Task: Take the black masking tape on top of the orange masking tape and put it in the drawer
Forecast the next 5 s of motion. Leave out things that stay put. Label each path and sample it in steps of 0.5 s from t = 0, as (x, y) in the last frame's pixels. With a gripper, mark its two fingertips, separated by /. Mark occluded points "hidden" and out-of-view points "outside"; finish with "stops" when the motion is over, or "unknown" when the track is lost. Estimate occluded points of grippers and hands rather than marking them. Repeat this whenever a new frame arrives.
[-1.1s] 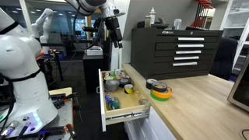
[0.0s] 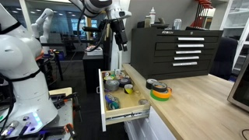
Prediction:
black masking tape roll: (160, 87) (160, 87) (160, 87) (160, 87) (160, 87) (160, 87) (160, 87) (160, 87) (160, 87) (161, 86) (160, 81)
gripper: (126, 51)/(122, 50) (139, 58)/(133, 57) (148, 65)/(141, 63) (149, 66)/(141, 64) (150, 69)/(143, 66) (154, 75)/(145, 72) (159, 79)/(150, 77) (161, 84)/(151, 80) (160, 87)/(152, 84) (158, 85)/(155, 85) (160, 80)/(158, 79)

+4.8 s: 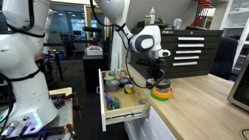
black masking tape roll: (162, 84) (157, 76) (149, 72) (137, 73) (130, 76) (127, 81) (126, 87) (128, 94) (128, 98) (128, 103) (128, 105)
gripper: (158, 83)/(156, 83) (158, 74)/(157, 74) (145, 71)/(144, 71) (134, 72)/(133, 72) (127, 74)/(126, 74) (124, 79)/(123, 79) (125, 86)/(124, 85) (127, 92)/(126, 91) (127, 96)/(126, 95) (127, 99)/(125, 97) (130, 95)/(126, 91)

